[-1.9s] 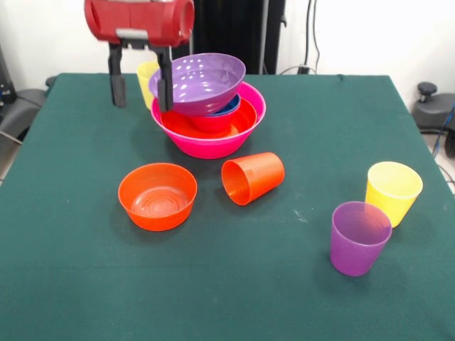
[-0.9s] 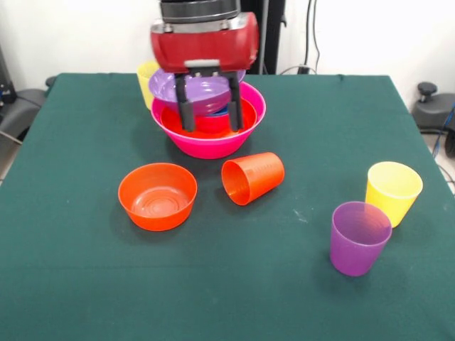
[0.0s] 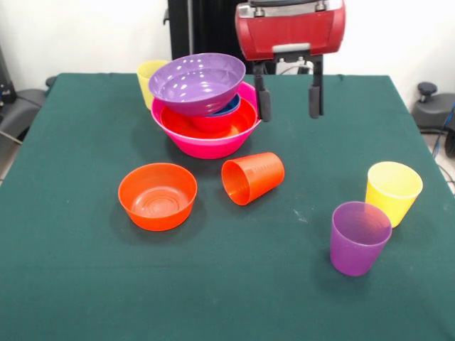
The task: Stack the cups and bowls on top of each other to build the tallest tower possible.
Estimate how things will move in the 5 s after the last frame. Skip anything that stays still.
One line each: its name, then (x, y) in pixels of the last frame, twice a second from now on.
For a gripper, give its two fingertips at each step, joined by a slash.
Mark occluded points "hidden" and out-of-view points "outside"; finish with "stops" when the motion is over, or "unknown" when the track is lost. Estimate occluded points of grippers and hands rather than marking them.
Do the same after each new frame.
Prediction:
gripper: (313, 117)/(275, 119) (314, 123)/(277, 126) (310, 137)/(275, 139) (293, 152)/(260, 154) (282, 160)/(251, 162) (282, 161)/(251, 163) (267, 180)/(237, 183) (231, 199)/(201, 203) (227, 201)/(198, 205) (240, 190)/(212, 195) (240, 185)/(212, 191)

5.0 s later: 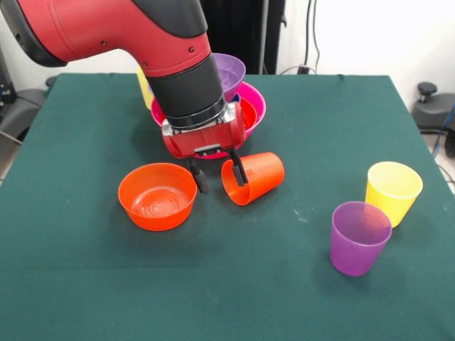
orange cup: (252, 178) (252, 178) (251, 176) (246, 170) (242, 167) (249, 158) (250, 156) (250, 155) (255, 151) (268, 142) (265, 136)
gripper: (240, 185)/(212, 191) (242, 188)/(215, 193) (247, 191)/(222, 197) (254, 191)/(229, 197) (257, 186)/(233, 193) (256, 155)/(232, 163) (248, 140)/(224, 147) (247, 140)/(223, 147) (245, 143)/(221, 149) (254, 152)/(231, 158) (266, 144)/(244, 150)

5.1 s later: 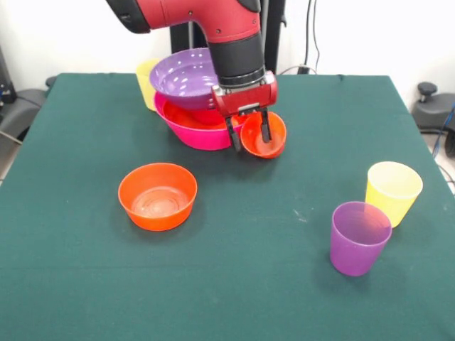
orange cup: (264, 135) (266, 129) (275, 127) stops
stack of colorful bowls: (207, 99) (203, 92) (199, 88) (200, 89) (201, 91) (202, 94) stops
yellow cup: (156, 85) (148, 80) (130, 76) stops
gripper: (266, 142)/(244, 148) (262, 121)/(239, 127) (254, 110)/(231, 115) (251, 108)/(228, 113) (255, 113)/(232, 117) (285, 138)/(260, 143) (290, 146)/(265, 151) (277, 138)/(250, 142) (246, 106)/(219, 109) (253, 94)/(227, 97) (268, 90)/(243, 93)

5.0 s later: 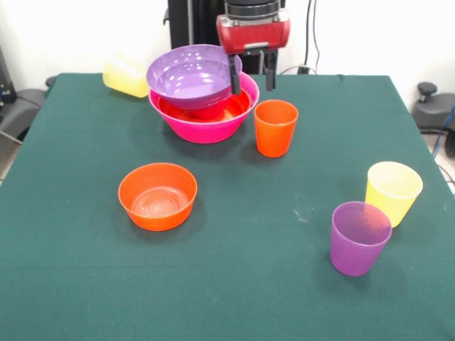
orange cup: (275, 127) (275, 127) (275, 127) (279, 125) (283, 122) (280, 123) (270, 127) stops
gripper: (269, 90)/(244, 93) (289, 97)/(265, 100) (294, 103)/(272, 106) (301, 110)/(279, 113) (308, 112)/(286, 115) (305, 112)/(283, 115) (286, 101)/(263, 102) (270, 80)/(245, 80) (279, 80)/(255, 80) (298, 80)/(274, 81) (294, 93)/(271, 94)

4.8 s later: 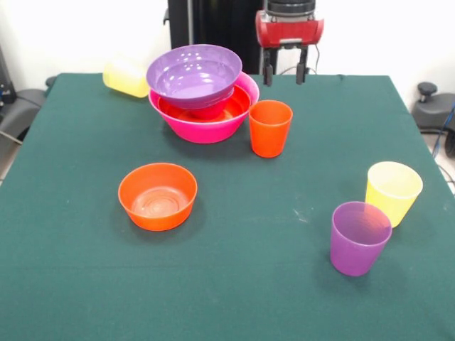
orange cup: (270, 128) (270, 128) (271, 127) (267, 126) (256, 126) (255, 113) (281, 93) (318, 71) (350, 57) (378, 65) (381, 94)
stack of colorful bowls: (202, 94) (202, 94) (202, 94) (198, 92) (194, 90) stops
gripper: (296, 88)/(273, 89) (291, 110)/(268, 112) (290, 124)/(268, 126) (289, 132)/(273, 133) (275, 136)/(275, 136) (277, 121)/(277, 121) (313, 102)/(313, 102) (352, 82)/(352, 82) (382, 71)/(382, 71) (412, 86)/(412, 86) (401, 123)/(401, 123)

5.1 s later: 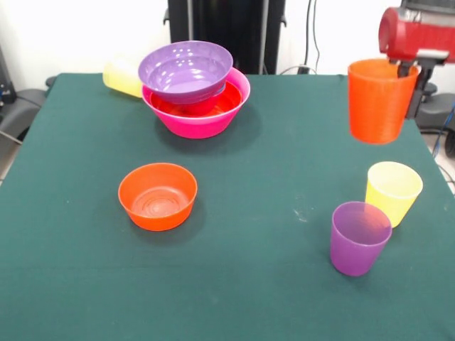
orange cup: (380, 100) (354, 129) (357, 136) (371, 135) (375, 130) (388, 134) (402, 138) (410, 146) (415, 153) (414, 146) (419, 126)
yellow cup: (392, 194) (392, 194) (392, 194) (392, 194) (392, 194) (391, 194) (390, 194) (394, 202) (400, 210) stops
gripper: (407, 114)/(407, 114) (374, 146)/(374, 146) (368, 156)/(368, 156) (385, 154)/(385, 154) (391, 150)/(391, 150) (400, 152)/(400, 152) (417, 157)/(417, 157) (425, 165)/(425, 165) (432, 174)/(432, 174) (433, 175)/(433, 175) (436, 153)/(436, 153)

